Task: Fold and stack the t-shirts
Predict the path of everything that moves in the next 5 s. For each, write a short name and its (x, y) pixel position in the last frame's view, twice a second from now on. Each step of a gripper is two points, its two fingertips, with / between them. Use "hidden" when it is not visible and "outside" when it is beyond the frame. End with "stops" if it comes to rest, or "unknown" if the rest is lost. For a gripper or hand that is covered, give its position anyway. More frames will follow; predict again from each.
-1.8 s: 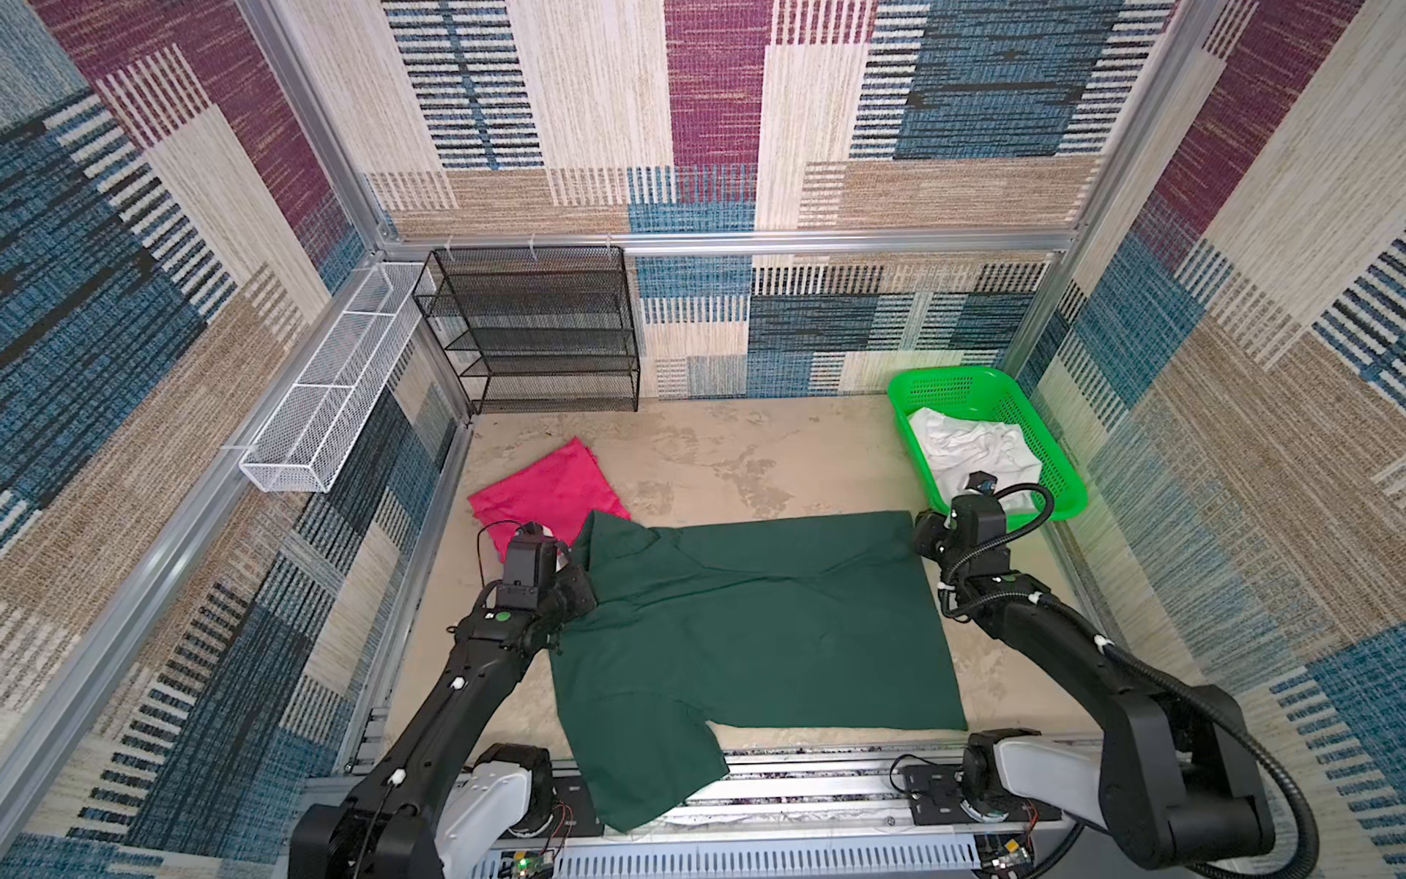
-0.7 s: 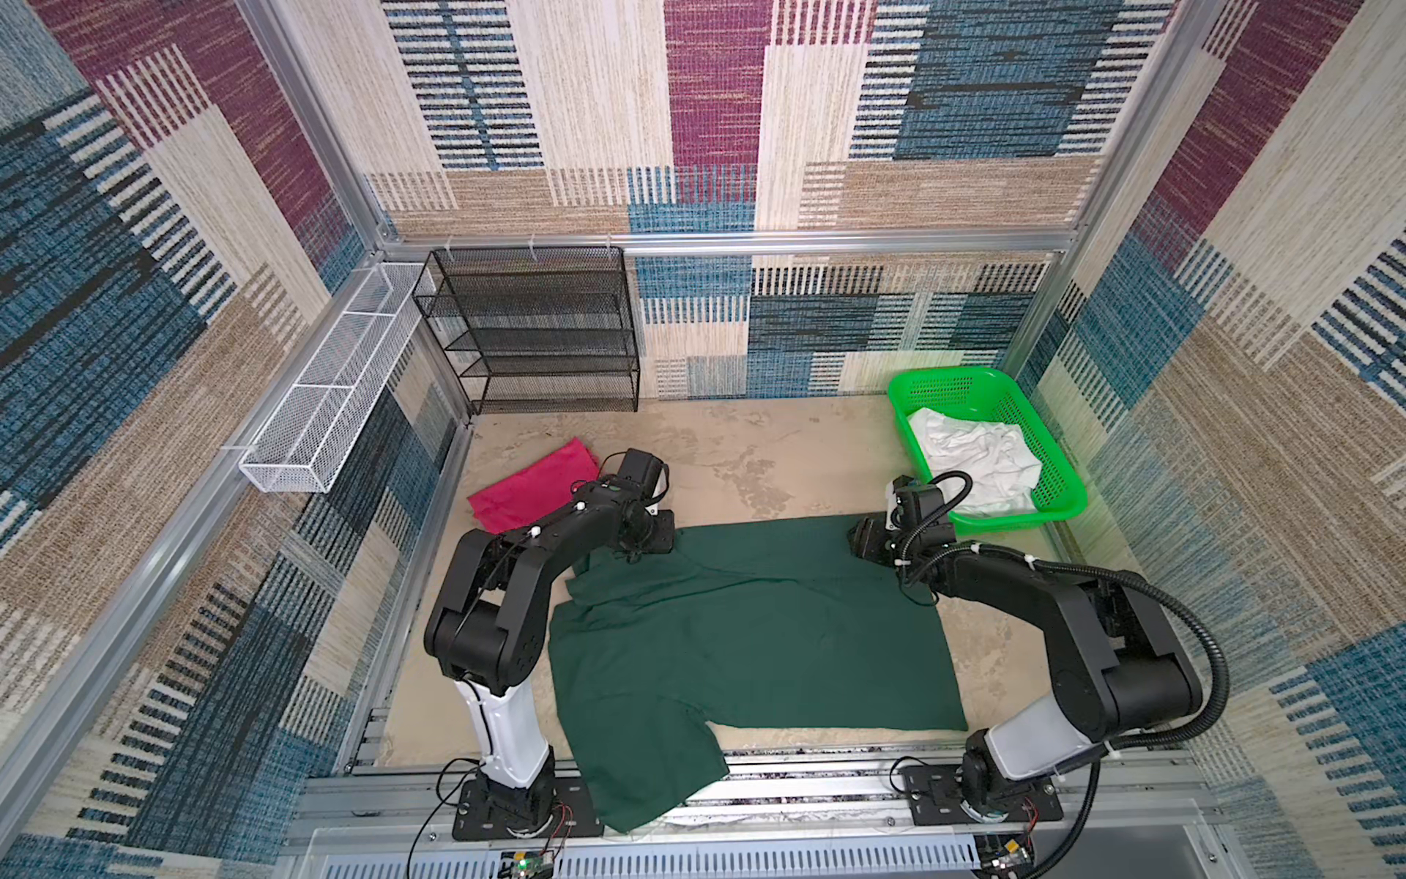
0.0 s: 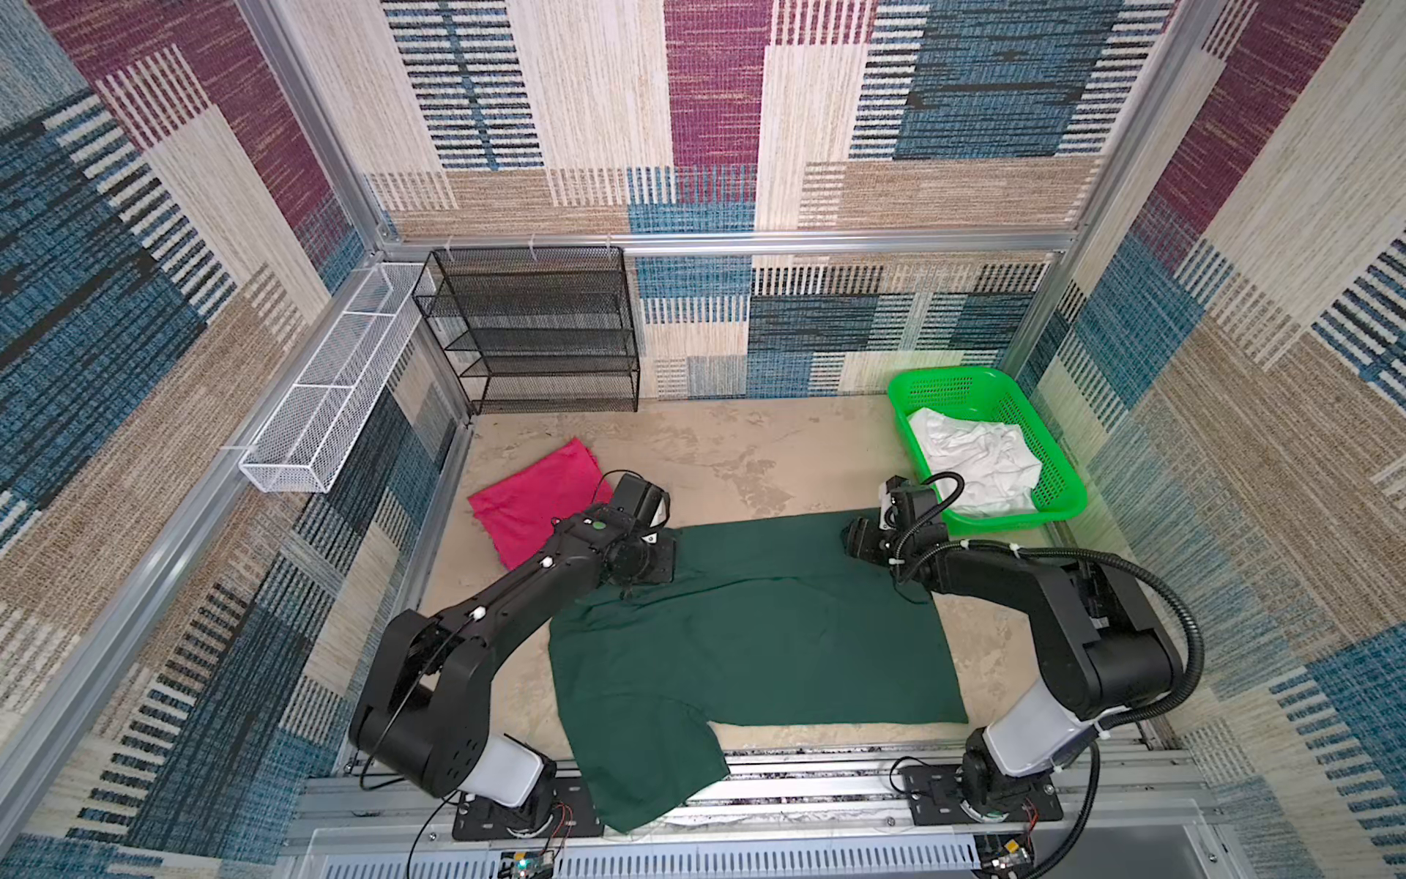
dark green t-shirt: (738, 642) (738, 640) (738, 639) (738, 639) (738, 638) (740, 637) (740, 637) (740, 637) (740, 635) (731, 626) (724, 599)
left gripper: (672, 578)/(666, 565) (654, 566)/(650, 548) (654, 596)/(652, 571) (670, 611)/(664, 586) (682, 615)/(675, 590) (701, 630)/(698, 605) (624, 544)/(616, 533) (611, 524)/(602, 515) (609, 521)/(600, 512) (586, 507)/(577, 499) (579, 484)/(570, 475)
right gripper: (844, 534)/(850, 552) (842, 531)/(849, 549) (841, 530)/(848, 547) (841, 530)/(848, 547) (840, 528)/(846, 545) (836, 526)/(842, 543) (837, 527)/(843, 545) (837, 527)/(844, 543) (833, 526)/(840, 541) (829, 516)/(835, 531) (819, 486)/(826, 499)

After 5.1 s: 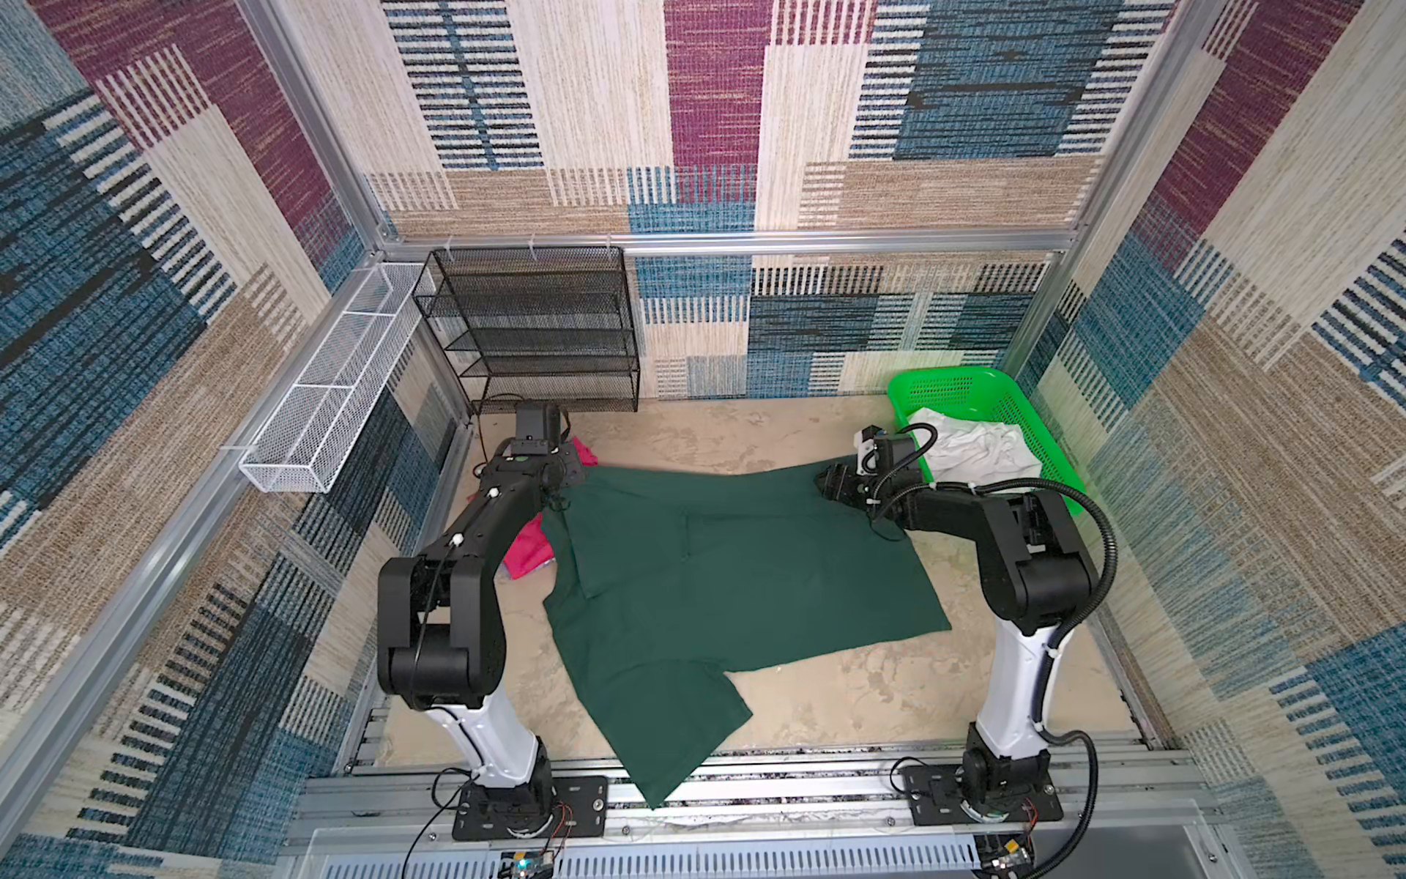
left gripper: (578, 479)/(569, 470) (576, 525)/(569, 508) (601, 580)/(593, 559) (606, 591)/(598, 569) stops
right gripper: (817, 479)/(824, 492) (830, 479)/(837, 494) (788, 512)/(797, 529) (780, 526)/(789, 543) (780, 535)/(789, 551) (778, 536)/(787, 552) (780, 540)/(788, 555) (782, 543)/(791, 559) stops

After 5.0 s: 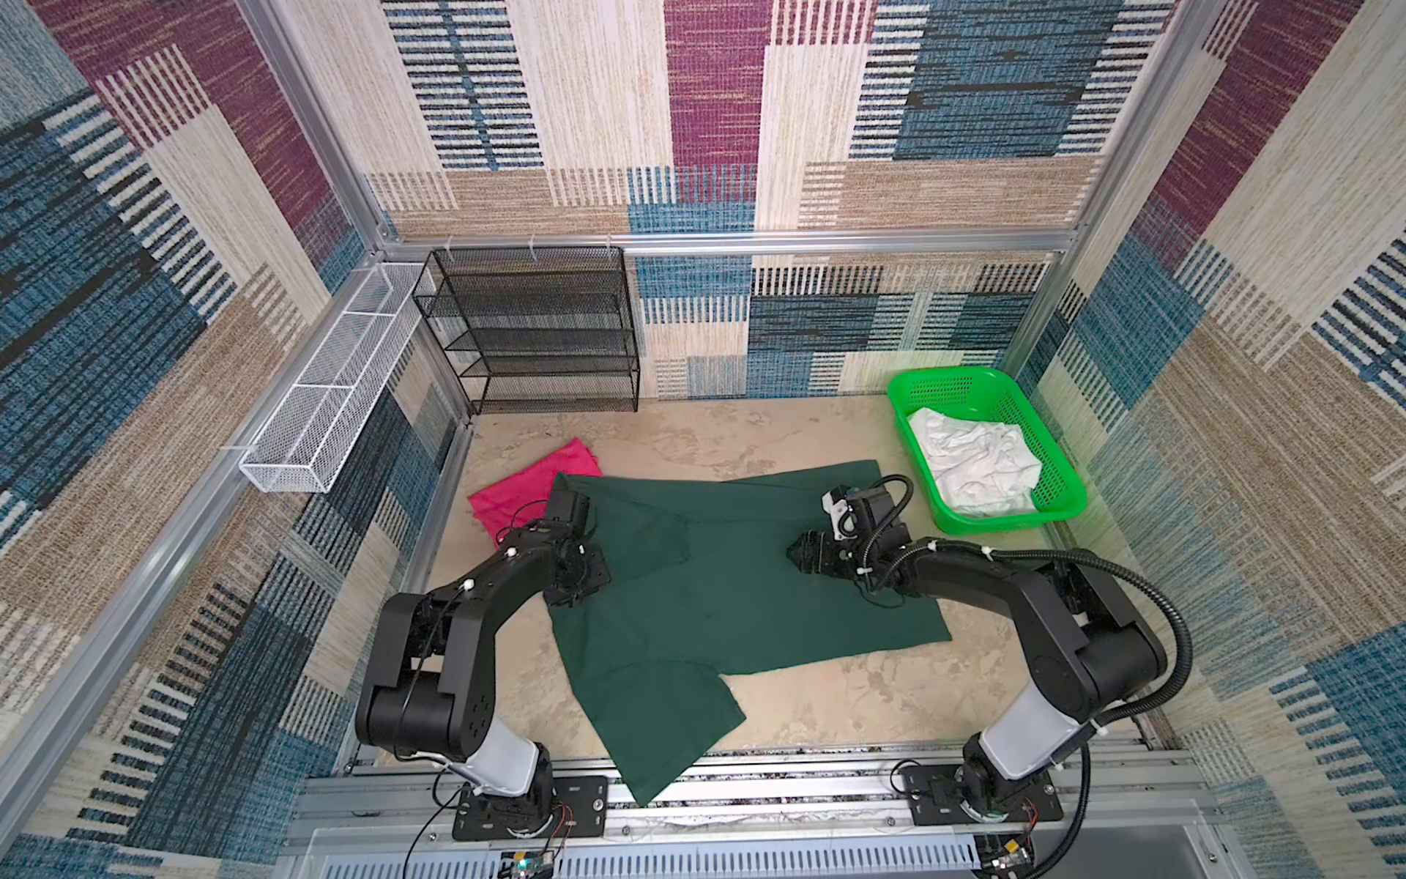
left gripper: (611, 582)/(602, 567) (607, 573)/(598, 557) (608, 590)/(600, 573) (610, 614)/(602, 597) (617, 619)/(609, 599) (683, 593)/(679, 573) (711, 586)/(709, 566) (710, 584)/(710, 564) (701, 584)/(702, 564) (605, 513)/(600, 496) (586, 497)/(577, 488)
right gripper: (787, 549)/(795, 565) (787, 549)/(795, 565) (787, 551)/(795, 567) (792, 557)/(801, 573) (799, 554)/(808, 571) (798, 554)/(807, 571) (797, 554)/(806, 571) (796, 557)/(805, 573) (796, 551)/(805, 569) (809, 485)/(815, 502) (813, 475)/(819, 490)

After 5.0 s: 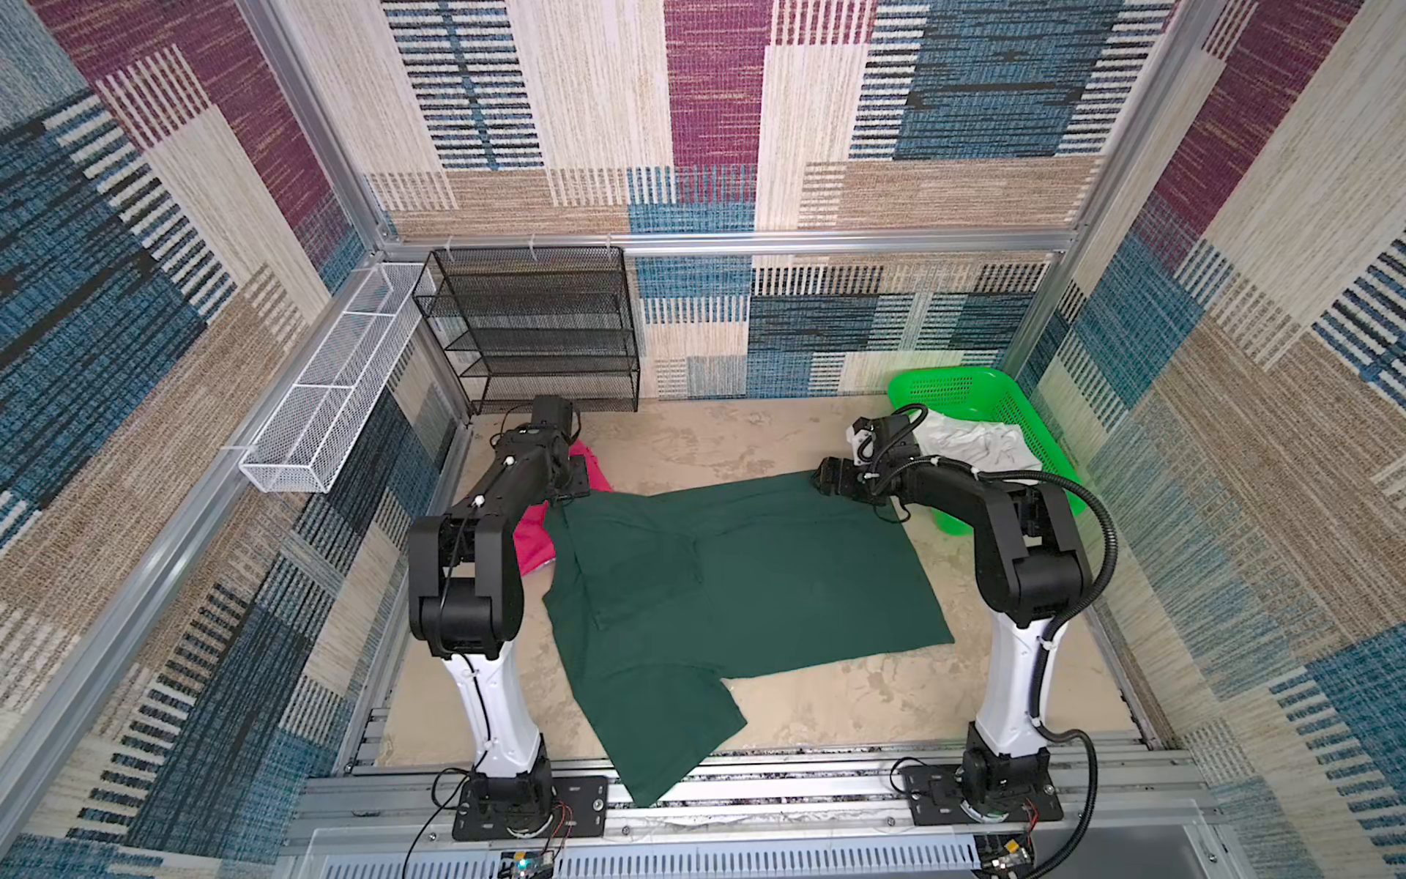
dark green t-shirt: (721, 602) (721, 600) (720, 592) (716, 571) stops
left gripper: (587, 497)/(578, 488) (578, 501)/(569, 492) (580, 490)/(571, 481) (577, 462)/(569, 454) (581, 476)/(574, 464) (616, 539)/(608, 522) (632, 566)/(623, 547) (635, 569)/(626, 549) (637, 571)/(628, 552) (633, 578)/(624, 558) (637, 675)/(628, 657)
right gripper: (813, 475)/(819, 490) (813, 472)/(819, 488) (810, 465)/(816, 480) (809, 453)/(815, 469) (810, 459)/(817, 477) (762, 480)/(773, 497) (746, 488)/(758, 506) (751, 488)/(762, 507) (756, 488)/(767, 508) (767, 501)/(780, 521) (795, 558)/(804, 578)

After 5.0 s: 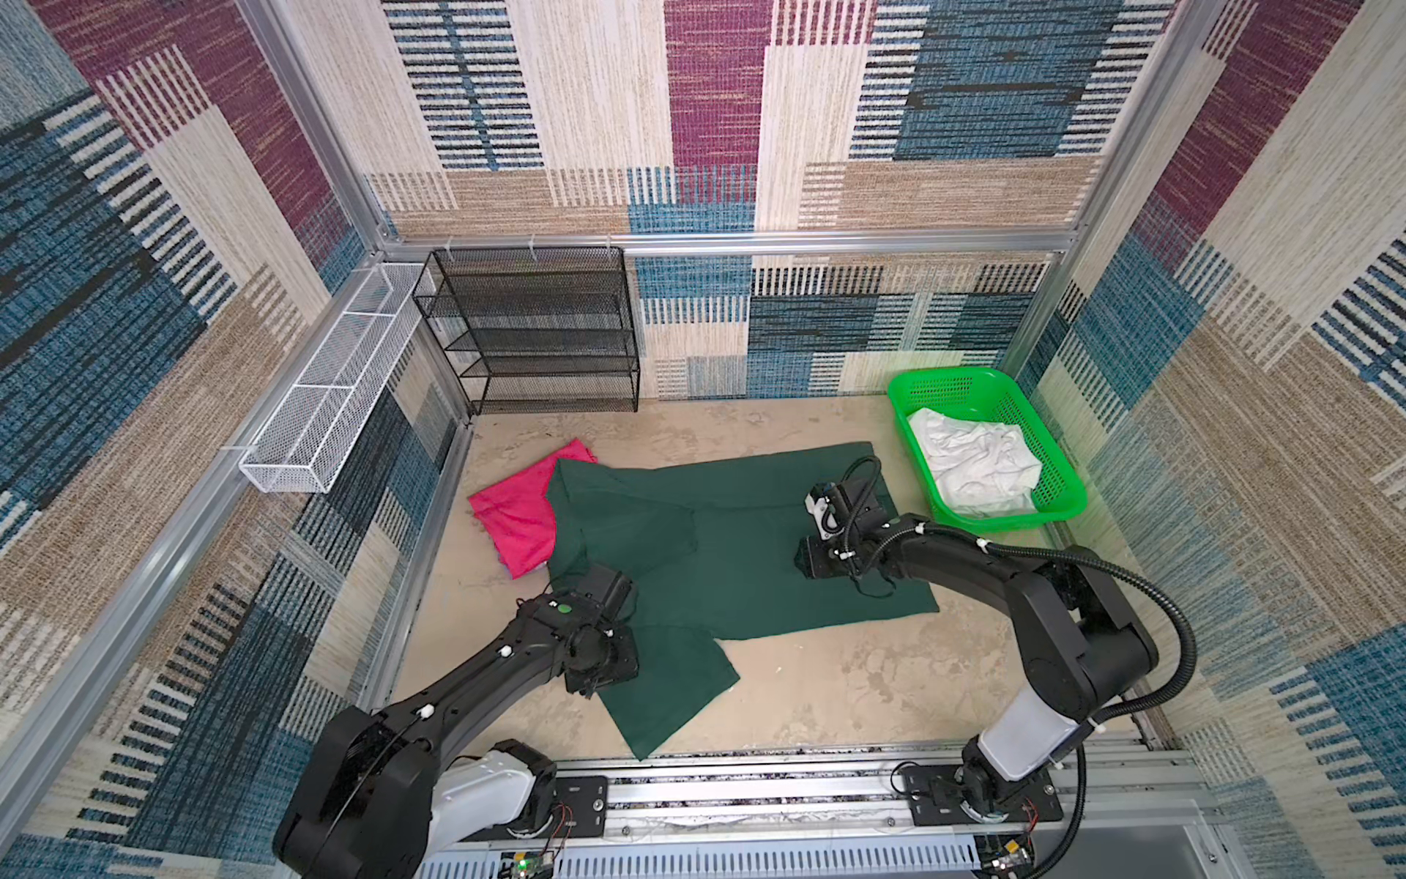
left gripper: (637, 675)/(628, 657) (639, 668)/(628, 655) (616, 672)/(606, 659) (614, 704)/(606, 691) (615, 691)/(606, 679) (615, 666)/(606, 655) (610, 663)/(601, 653) (605, 661)/(596, 651) (602, 659)/(593, 650) (593, 668)/(584, 657) (565, 681)/(556, 670)
right gripper: (795, 558)/(804, 578) (806, 565)/(815, 585) (834, 574)/(842, 594) (850, 578)/(859, 597) (875, 587)/(883, 605) (903, 598)/(910, 613) (908, 600)/(915, 615) (913, 603)/(920, 616) (912, 600)/(918, 613) (927, 574)/(934, 585) (934, 585)/(940, 596)

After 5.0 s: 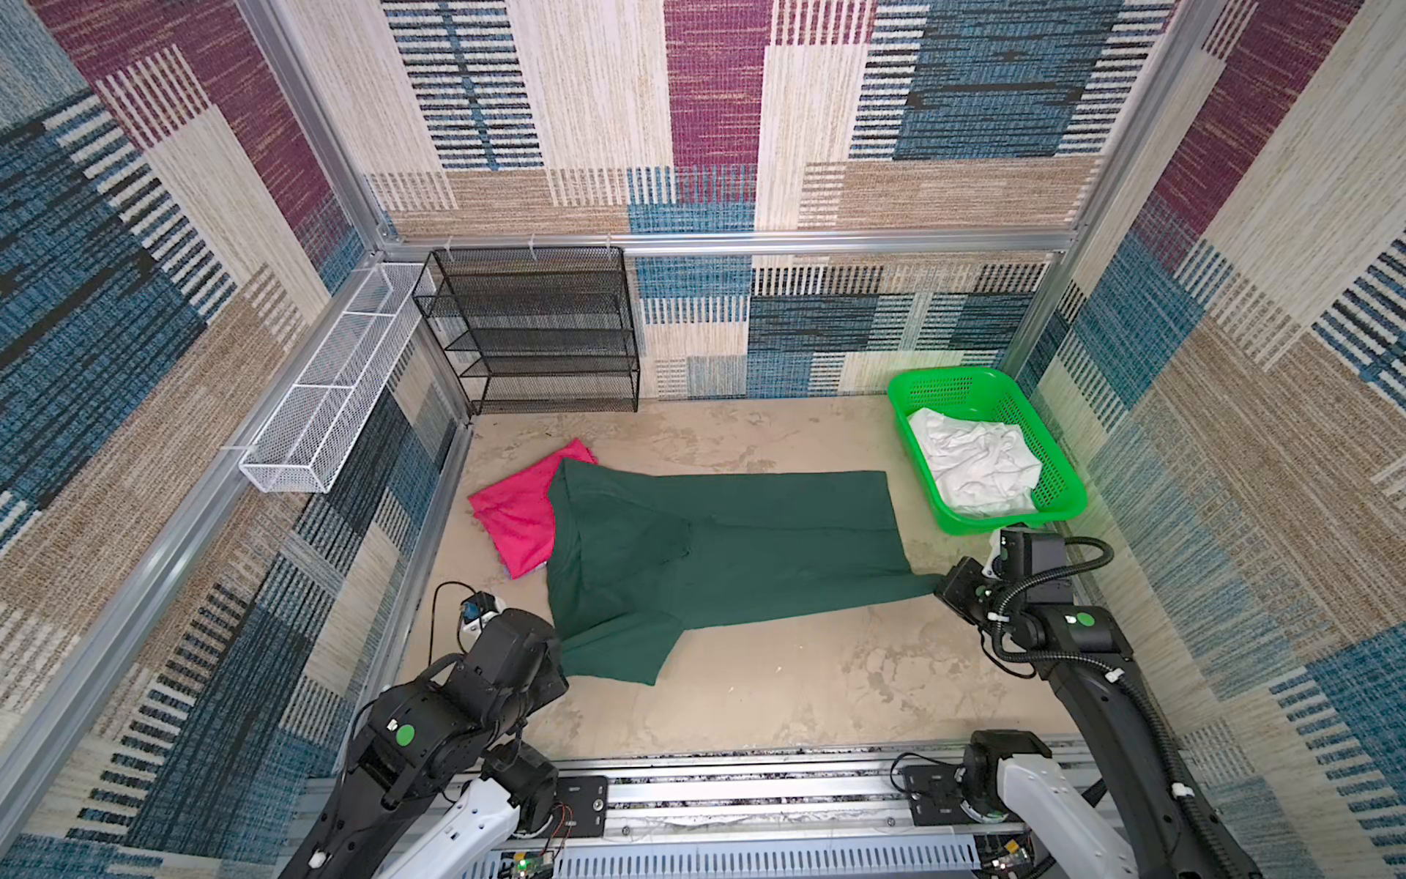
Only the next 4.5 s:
left gripper: (565, 681)/(556, 670) (591, 632)/(583, 621) (585, 559)/(576, 548) (589, 521)/(580, 512) (601, 512)/(592, 500) (627, 538)/(617, 525) (653, 565)/(641, 549) (653, 548)/(644, 537) (657, 508)/(649, 499) (649, 497)/(642, 485)
right gripper: (934, 585)/(940, 596) (917, 568)/(924, 579) (906, 528)/(912, 539) (897, 517)/(904, 528) (886, 515)/(893, 529) (871, 526)/(879, 542) (857, 538)/(866, 556) stops

